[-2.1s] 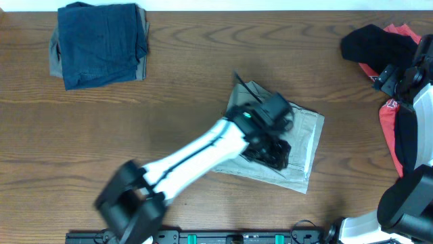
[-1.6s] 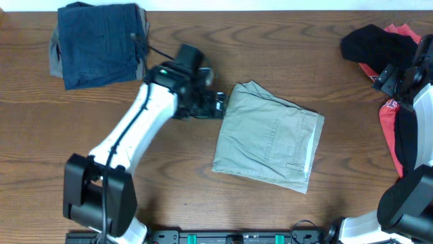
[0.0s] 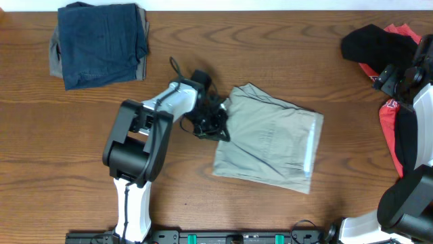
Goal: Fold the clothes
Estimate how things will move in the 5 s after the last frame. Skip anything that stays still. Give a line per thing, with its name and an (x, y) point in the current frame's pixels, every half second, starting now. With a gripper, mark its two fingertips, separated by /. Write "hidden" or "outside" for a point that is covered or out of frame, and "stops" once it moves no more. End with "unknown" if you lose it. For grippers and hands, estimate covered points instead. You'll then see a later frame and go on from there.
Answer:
folded khaki shorts: (267, 139) (221, 102) (175, 65) (155, 47) (141, 40) (129, 37) (118, 36) (112, 40) (110, 48) stops
robot's left gripper: (228, 140)/(229, 140) (178, 101)/(179, 101) (148, 52)/(148, 52) (137, 26)/(137, 25) (120, 23)/(121, 23) (107, 4)/(107, 4) (94, 7)/(94, 6) (78, 21)/(81, 19) (47, 39)/(71, 27) (68, 14)/(77, 10) (77, 22)/(83, 19)

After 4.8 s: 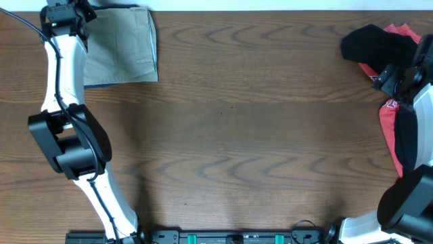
robot's left gripper: (68, 7)/(74, 4) (80, 36)/(89, 32) (46, 15)/(79, 3) (84, 56)/(118, 43) (110, 87)/(149, 78) (122, 153)/(159, 145) (124, 154)/(160, 146) (135, 135)/(168, 133) (133, 135)/(167, 139) (121, 136)/(155, 137) (120, 136)/(155, 137)

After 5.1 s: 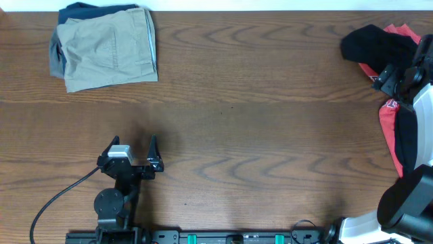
robot's right gripper: (385, 84)/(418, 103) (385, 84)/(418, 103) (386, 84)/(420, 104) (352, 106)/(394, 121) (343, 136)/(382, 147) (320, 130)/(356, 129) (313, 133)/(348, 131) (310, 137)/(345, 134) stops

